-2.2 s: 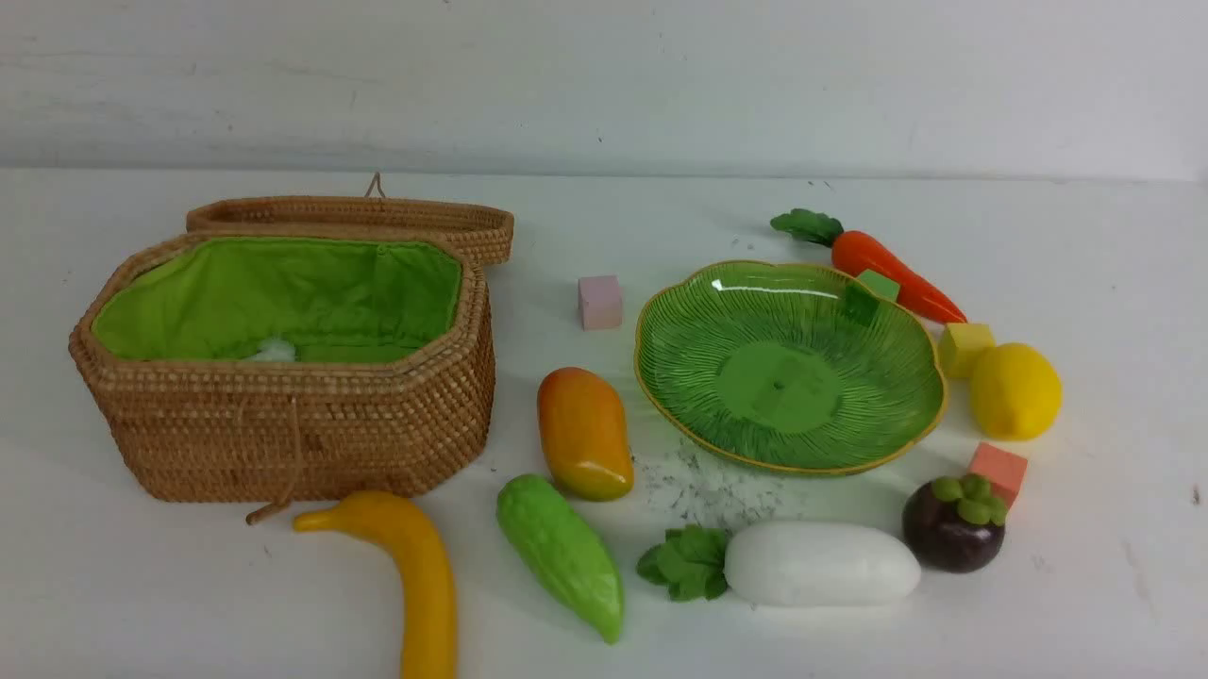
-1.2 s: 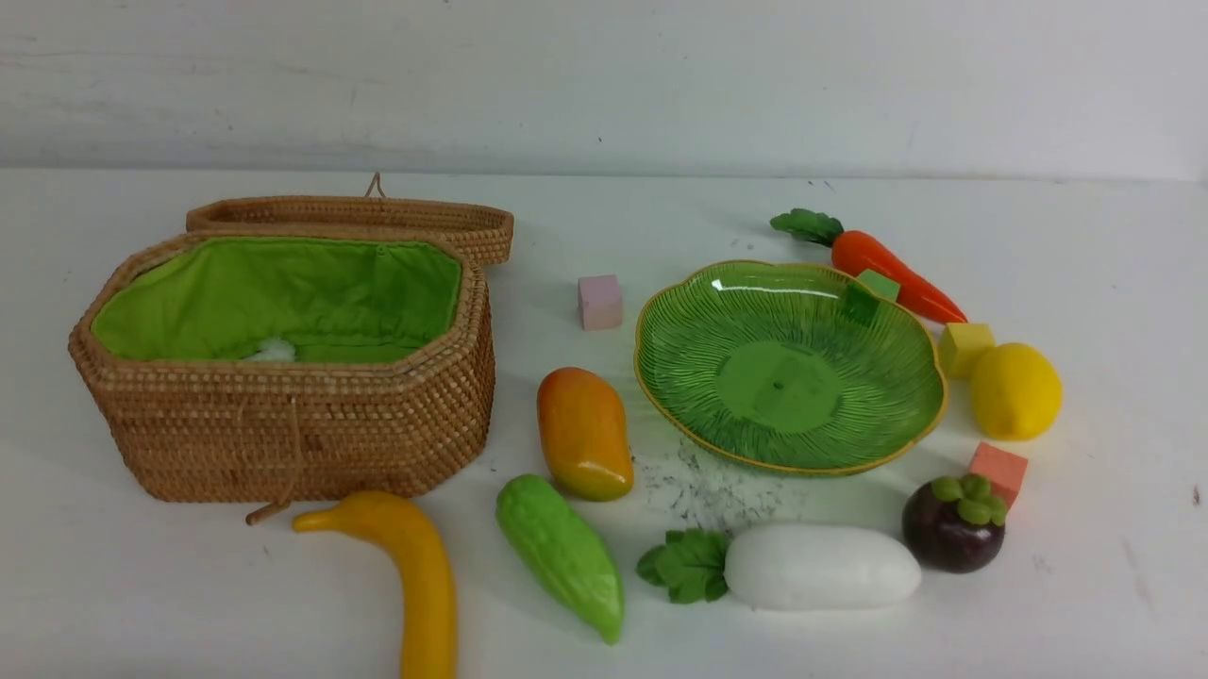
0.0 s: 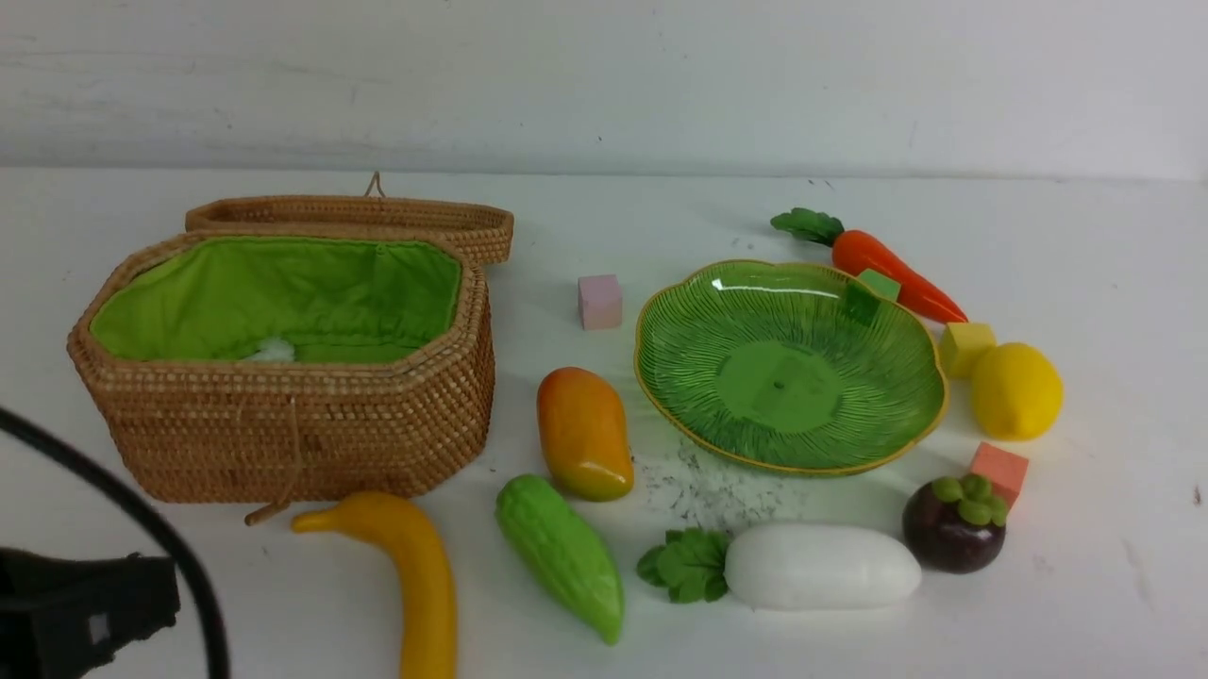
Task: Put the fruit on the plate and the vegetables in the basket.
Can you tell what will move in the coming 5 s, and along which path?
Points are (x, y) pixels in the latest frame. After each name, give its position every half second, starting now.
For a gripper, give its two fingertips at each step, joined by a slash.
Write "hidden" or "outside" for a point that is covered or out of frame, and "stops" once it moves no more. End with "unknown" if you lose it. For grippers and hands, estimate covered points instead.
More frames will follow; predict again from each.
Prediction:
yellow banana: (410, 572) (410, 572) (410, 572) (410, 572) (410, 572) (410, 572) (412, 558) (417, 535) (522, 474) (695, 388) (822, 346)
robot's left gripper: (157, 595)/(157, 595) (215, 543)/(215, 543) (289, 635)/(289, 635) (377, 600)/(401, 601) (391, 630)/(488, 634) (418, 642)/(470, 645) (411, 655)/(466, 659) (341, 635)/(402, 650) (549, 454)/(591, 496) (733, 332)/(764, 373) (795, 354)/(827, 393)

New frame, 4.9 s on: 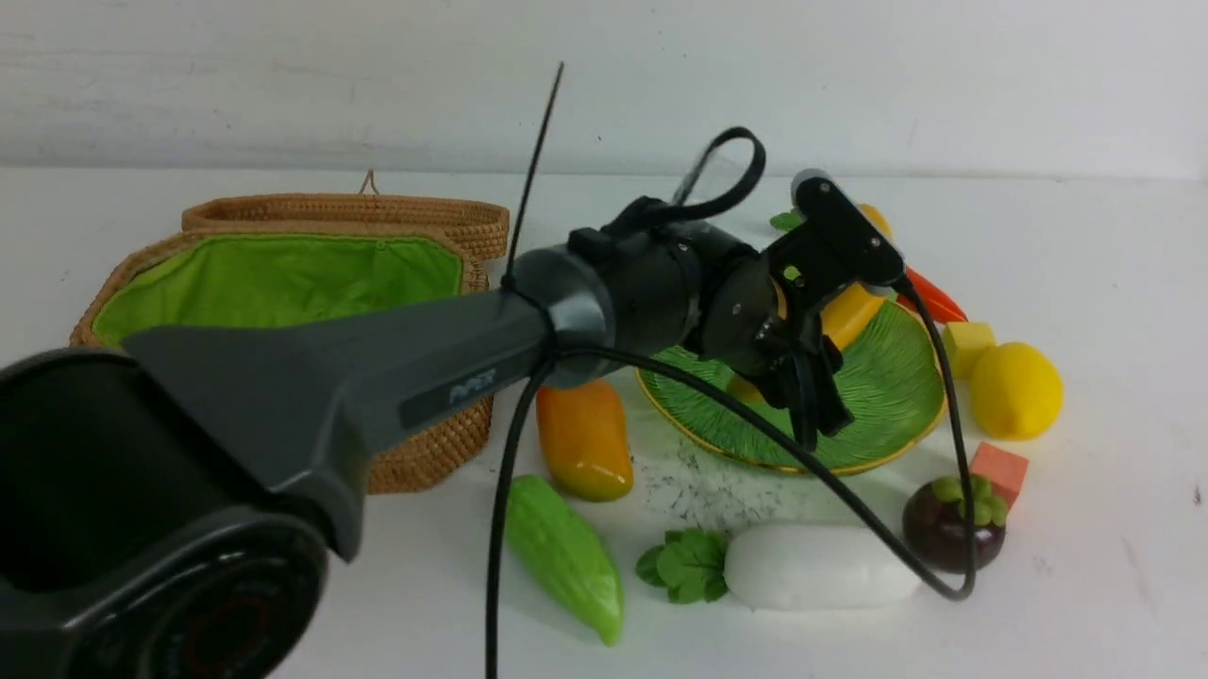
yellow banana: (832, 319) (824, 369) stops
green bitter gourd: (562, 555) (562, 555) (562, 555) (562, 555) (558, 556) (531, 558) (472, 496) (323, 286) (233, 272) (287, 357) (302, 366)
orange mango: (585, 434) (585, 434) (585, 434) (585, 434) hidden (607, 439) (577, 462) (578, 462) (585, 447) (594, 432) (591, 438)
robot's left gripper: (798, 342)/(827, 375) (773, 342)/(830, 399) (665, 319)/(665, 319) (579, 577)/(611, 583) (536, 544)/(637, 549) (504, 595)/(576, 599) (448, 470)/(522, 520) (218, 242)/(253, 310) (169, 226)/(210, 303) (255, 290)/(319, 330) (591, 420)/(599, 463)

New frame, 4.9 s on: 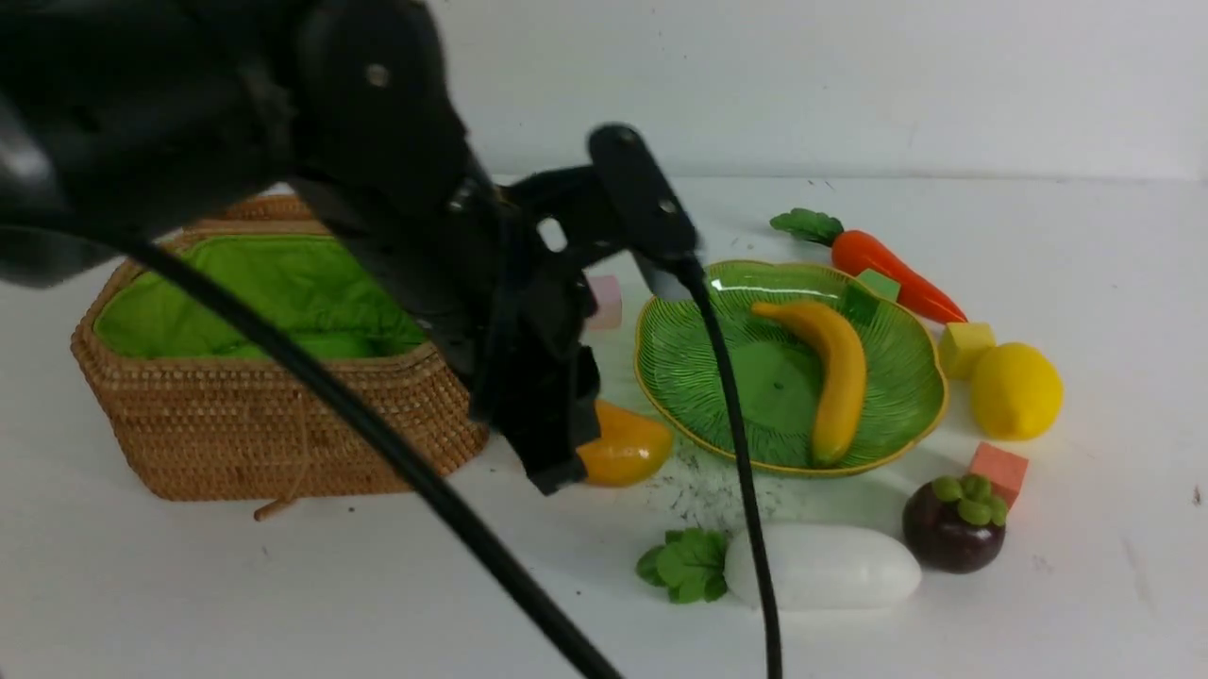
orange mango: (591, 439) (593, 432) (570, 428) (549, 439) (540, 449) (533, 457) (534, 458) (534, 458) (530, 455) (534, 462) (552, 485)
robot's left gripper: (573, 412)/(582, 439) (634, 407)/(642, 502) (640, 419)/(642, 494) (627, 412)/(629, 489) (593, 386)/(590, 466) (568, 406)/(555, 486) (598, 412)/(629, 467) (573, 378)/(637, 447) (543, 399)/(604, 460) (533, 409)/(596, 467) (618, 439)/(673, 511)

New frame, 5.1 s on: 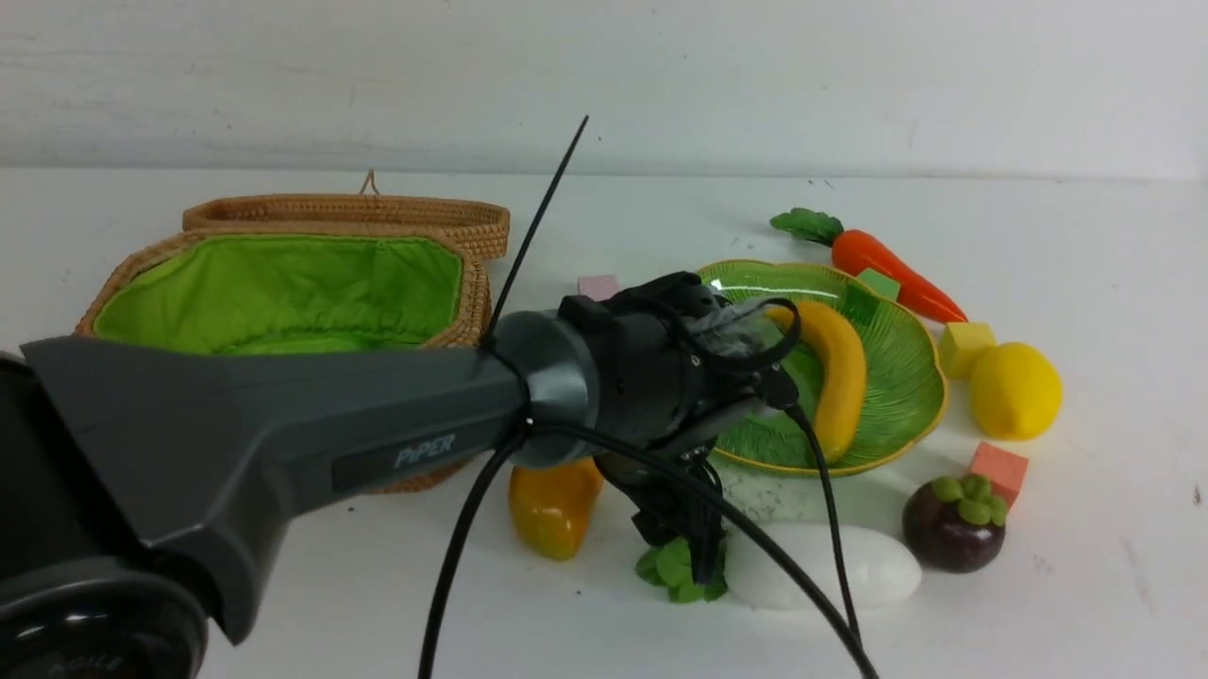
orange mango: (557, 490) (520, 474) (506, 475) (513, 479) (510, 493) (506, 498) (615, 430) (744, 339) (758, 370) (772, 378) (778, 378)
robot's left gripper: (610, 436)/(663, 508) (562, 418)/(634, 477) (512, 440)/(586, 492) (512, 422)/(578, 483) (513, 432)/(570, 497) (514, 447)/(566, 504) (627, 360)/(690, 419) (753, 266)/(824, 298) (738, 265)/(825, 305) (683, 172)/(684, 172) (219, 425)/(219, 426)
robot's right gripper: outside outside outside outside outside outside outside outside outside outside (1011, 516)/(1041, 474)

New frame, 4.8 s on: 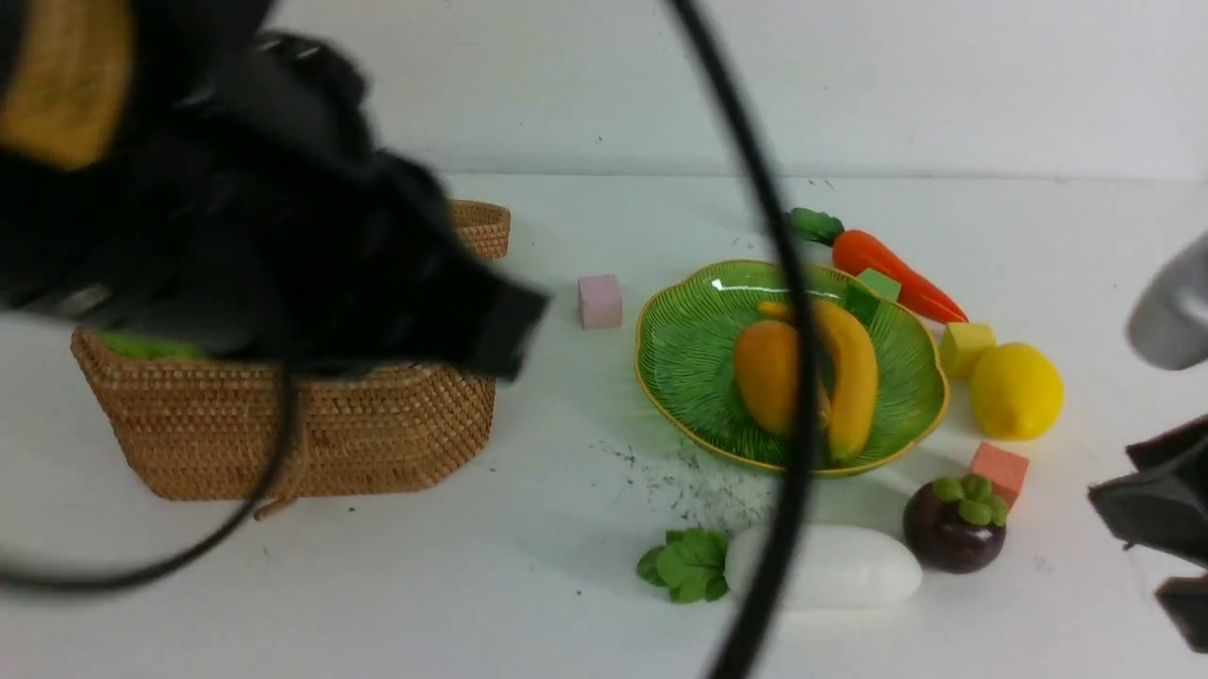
white radish with green leaves: (793, 566) (793, 566) (793, 566) (789, 566) (781, 566) (772, 566) (385, 145) (270, 234) (317, 312) (345, 358) (345, 358)
robot's left gripper: (441, 297)/(442, 297) outside outside outside outside outside outside outside outside outside outside
robot's right gripper: (1104, 499)/(1142, 459) (929, 548)/(951, 516) (813, 569)/(828, 511) (815, 590)/(824, 515) (794, 653)/(796, 576) (776, 632)/(800, 566) (355, 217)/(413, 160) (235, 256)/(302, 179) (506, 154)/(536, 129) (990, 382)/(1011, 376) (900, 517)/(983, 477)

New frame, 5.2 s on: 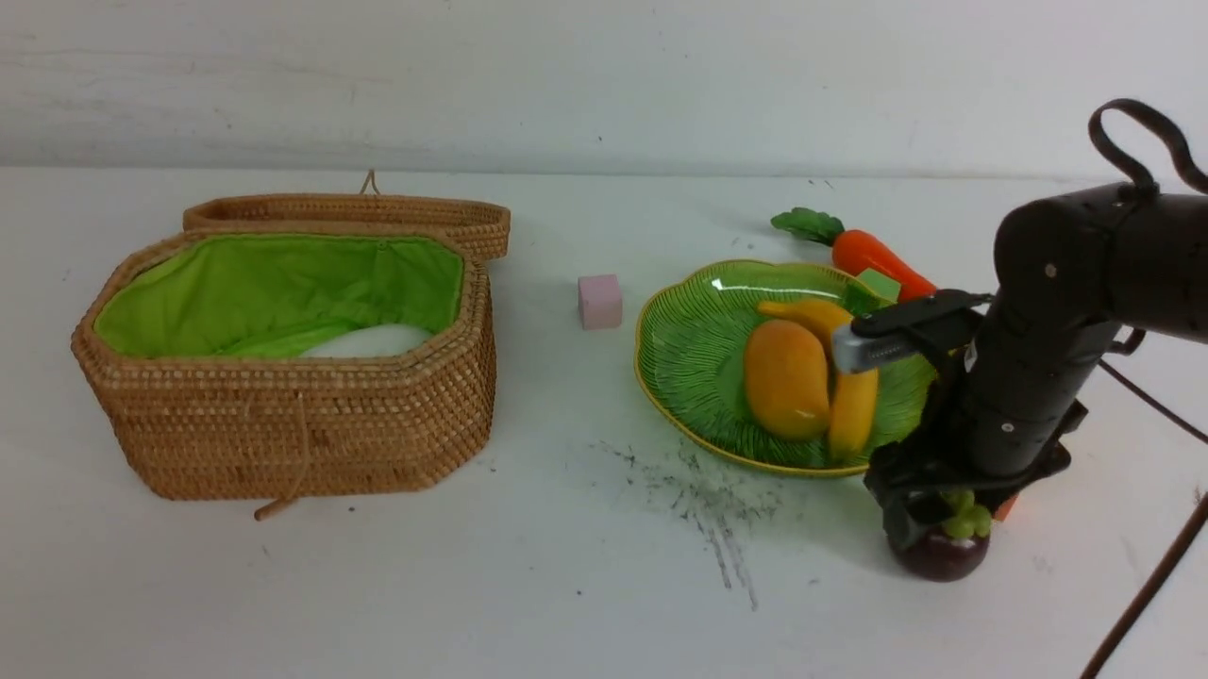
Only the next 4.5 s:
purple mangosteen: (940, 534) (915, 545) (915, 560) (788, 395) (704, 323) (703, 365) (717, 366) stops
yellow lemon: hidden (1015, 390) (1015, 390) (1015, 390) (1015, 390) (1015, 390) (1015, 390) (1019, 390) (1034, 375) (962, 338)
robot's right gripper: (895, 535)/(969, 500) (866, 562)/(943, 532) (864, 577)/(940, 552) (713, 301)/(790, 279) (663, 330)/(727, 298) (687, 284)/(758, 244) (1087, 310)/(1117, 309) (981, 367)/(1071, 395) (975, 393)/(1049, 415) (891, 272)/(969, 275)

